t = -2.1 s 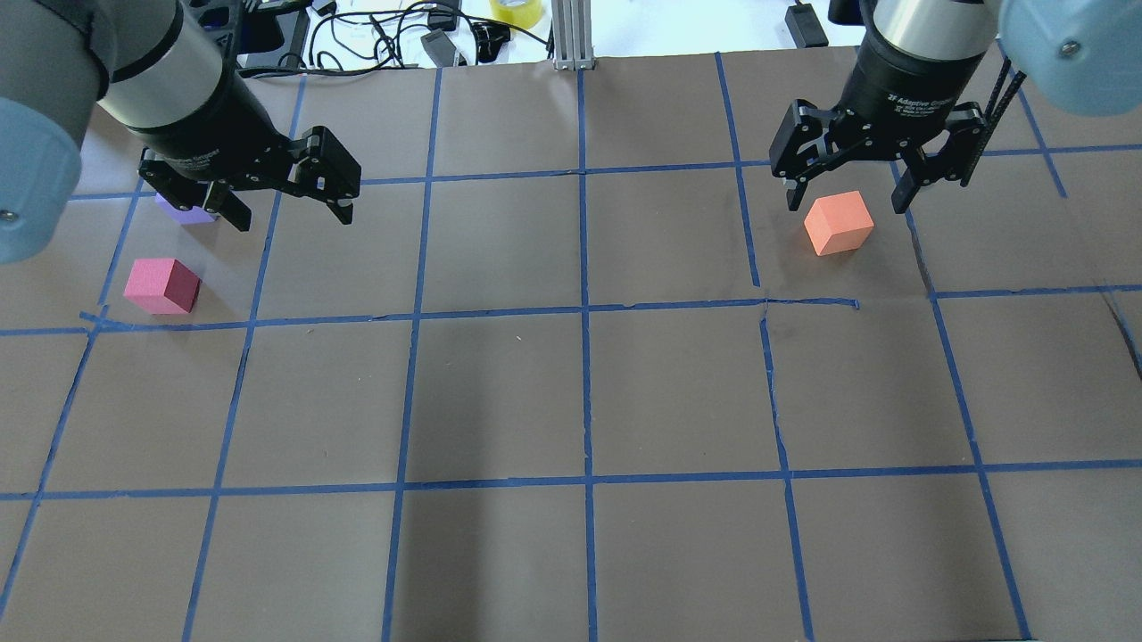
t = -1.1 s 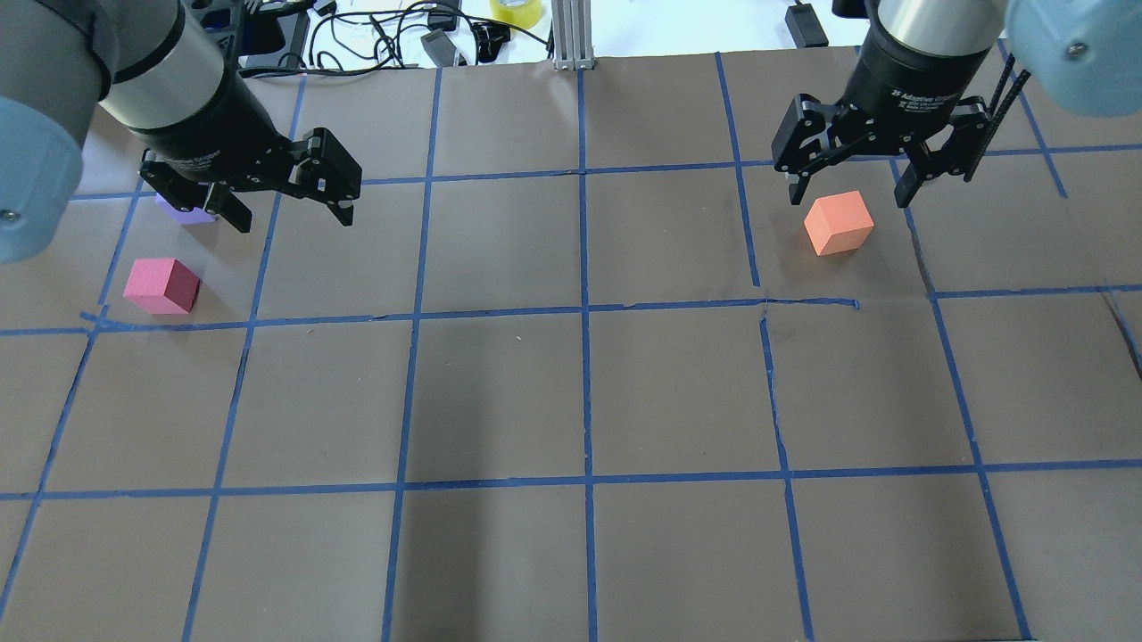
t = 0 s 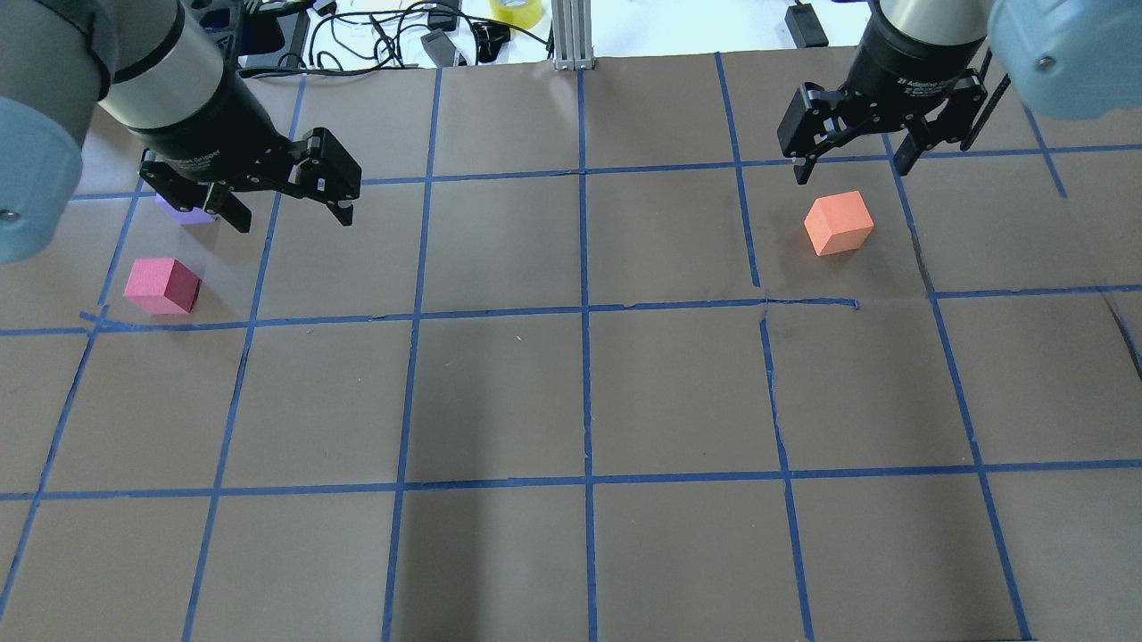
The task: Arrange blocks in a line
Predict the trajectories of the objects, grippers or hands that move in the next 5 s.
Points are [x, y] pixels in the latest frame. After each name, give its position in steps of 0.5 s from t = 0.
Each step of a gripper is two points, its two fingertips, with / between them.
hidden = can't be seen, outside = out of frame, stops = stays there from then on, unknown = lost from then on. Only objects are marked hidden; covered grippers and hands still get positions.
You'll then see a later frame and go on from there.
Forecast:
orange block: [839, 223] [839, 223] [839, 223] [839, 223] [839, 222] [832, 215] [729, 207] [626, 199] [557, 208] [510, 228] [513, 230]
robot's right gripper: [804, 176]/[896, 169] [837, 163]/[914, 146] [822, 181]/[885, 165] [810, 208]/[868, 194] [817, 215]/[861, 205] [817, 204]/[855, 196] [744, 171]/[784, 168] [612, 174]/[649, 179] [523, 202]/[558, 208] [498, 213]/[533, 220] [503, 217]/[538, 222]

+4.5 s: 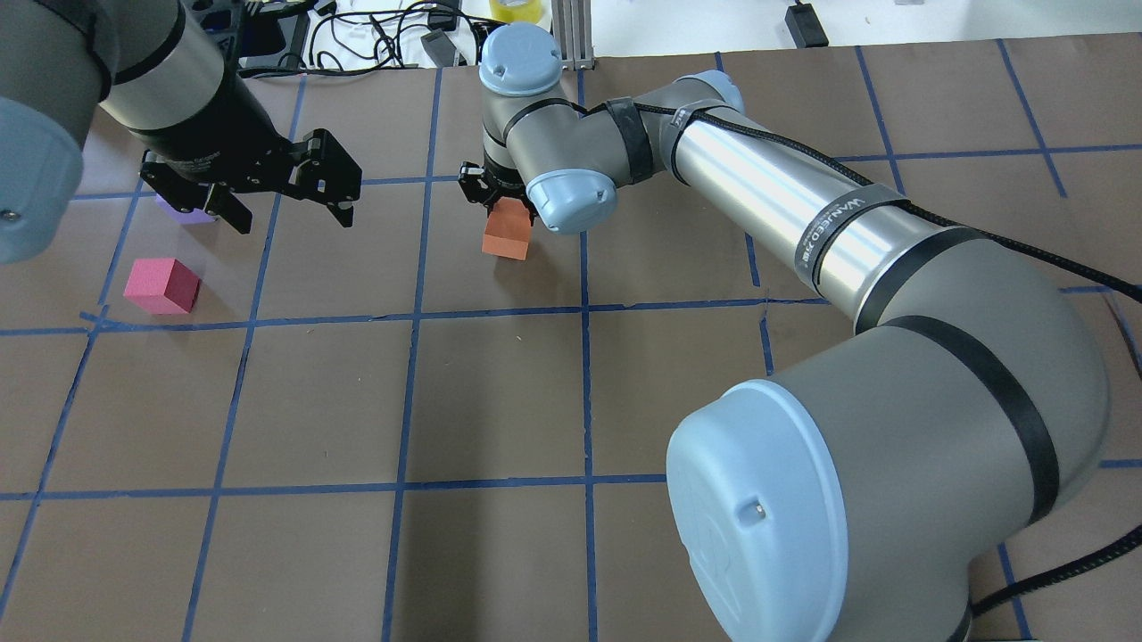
robot's left gripper: [253, 226]/[346, 218] [254, 226]/[346, 218] [254, 225]/[346, 218] [247, 211]/[340, 204] [265, 159]/[348, 151] [370, 137]/[434, 137] [454, 169]/[510, 177] [492, 198]/[544, 213] [493, 203]/[543, 222] [491, 227]/[542, 242] [499, 230]/[532, 240]
robot's right gripper: [498, 213]/[533, 220] [503, 217]/[538, 223] [497, 208]/[549, 217] [529, 168]/[595, 179] [633, 129]/[708, 127] [769, 113]/[850, 98] [824, 131]/[912, 124] [834, 132]/[932, 138] [836, 133]/[938, 136] [823, 140]/[925, 140] [819, 142]/[920, 142]

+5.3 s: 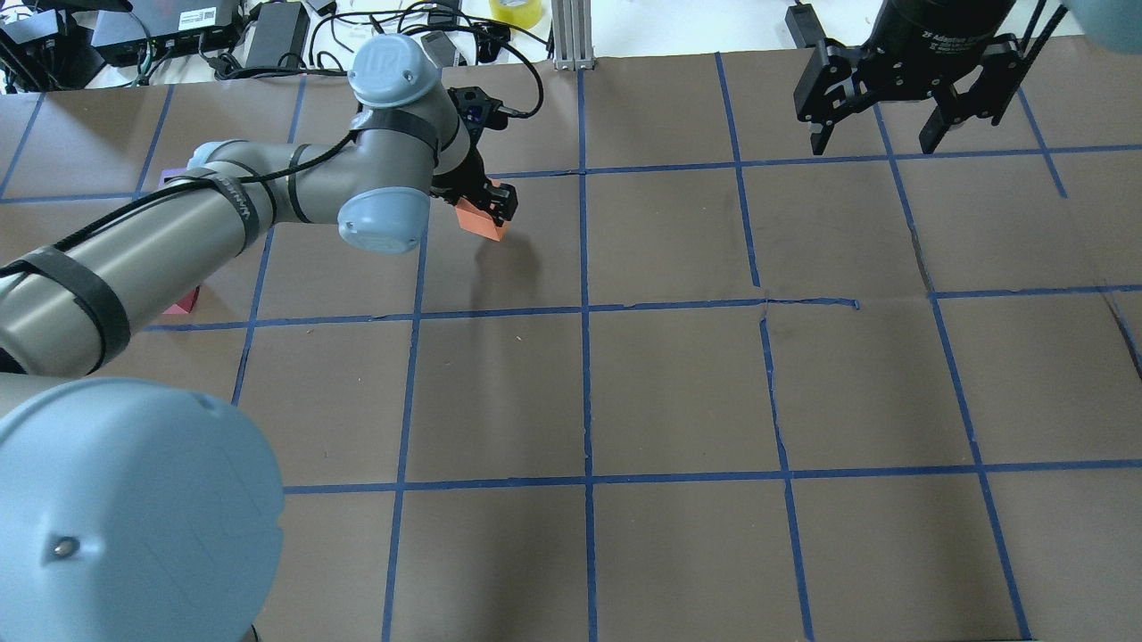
orange block: [484, 210] [361, 205] [238, 199] [169, 202] [149, 212] [144, 214] [163, 219] [171, 223] [172, 226] stops
robot's left gripper: [467, 209]/[500, 219] [355, 178]/[391, 184] [206, 186]/[241, 183] [131, 211]/[166, 208] [119, 222]/[152, 222] [123, 220]/[155, 218] [146, 226]/[176, 222] [153, 227]/[182, 224] [157, 232]/[186, 228] stops

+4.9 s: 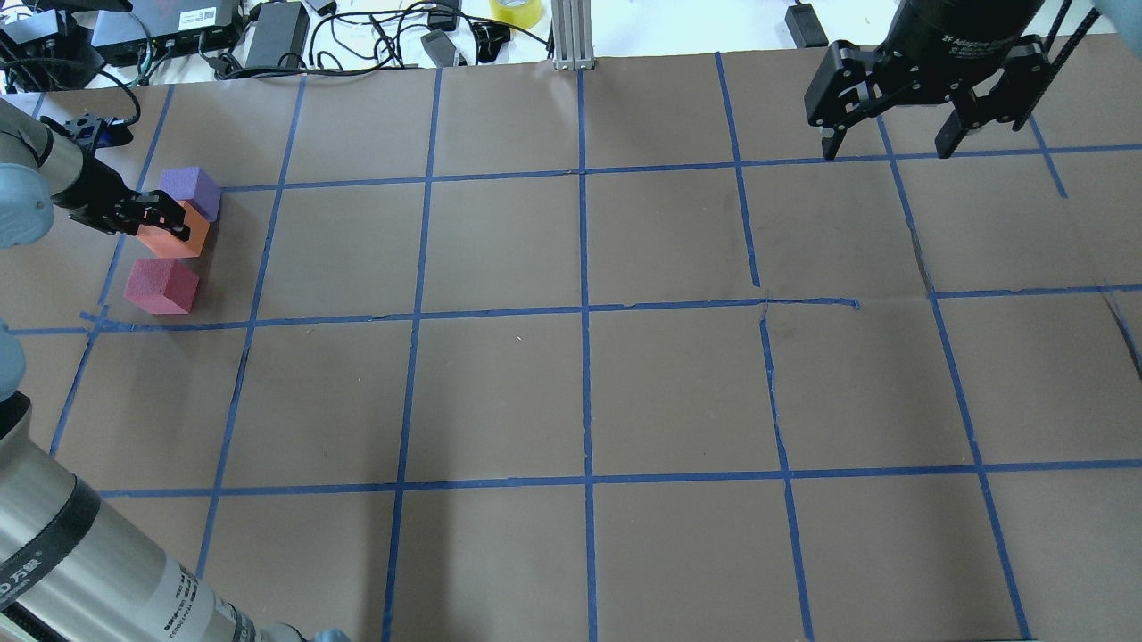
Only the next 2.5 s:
robot's left gripper: [156, 237]/[185, 234] [155, 243]/[190, 239] [129, 235]/[178, 231] [81, 209]/[141, 205] [164, 165]/[236, 164] [233, 175]/[321, 171]

